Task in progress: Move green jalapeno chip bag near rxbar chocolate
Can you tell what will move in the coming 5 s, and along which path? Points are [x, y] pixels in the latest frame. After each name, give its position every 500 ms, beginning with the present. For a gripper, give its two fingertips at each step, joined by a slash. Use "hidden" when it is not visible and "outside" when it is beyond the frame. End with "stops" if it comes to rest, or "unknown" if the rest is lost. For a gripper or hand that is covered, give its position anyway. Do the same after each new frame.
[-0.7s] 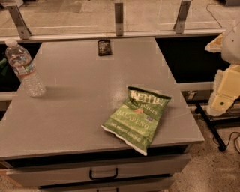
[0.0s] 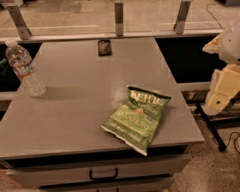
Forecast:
green jalapeno chip bag: [136, 117] [136, 117] [136, 117] [136, 117] [137, 111] [143, 102] [143, 100] [141, 97] [140, 74] [139, 50] [136, 43]
robot gripper with yellow fingers: [208, 112]/[204, 49] [184, 116]/[183, 63] [160, 120]/[162, 76] [152, 119]/[155, 91] [149, 108]/[150, 104] [153, 97]/[155, 94] [154, 95]/[156, 92] [153, 92]/[154, 88] [152, 70]/[154, 67] [151, 48]/[152, 45] [146, 41]/[147, 38]

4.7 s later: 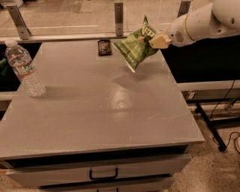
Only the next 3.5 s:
green jalapeno chip bag: [138, 45] [135, 42] [132, 40] [131, 43] [133, 49] stops
robot gripper with yellow fingers: [150, 43]/[151, 40] [145, 40]/[146, 37] [140, 37]/[141, 35] [134, 37]/[136, 33] [123, 42]/[134, 35] [129, 40]/[144, 34] [143, 42]/[168, 24] [162, 46]/[200, 10]

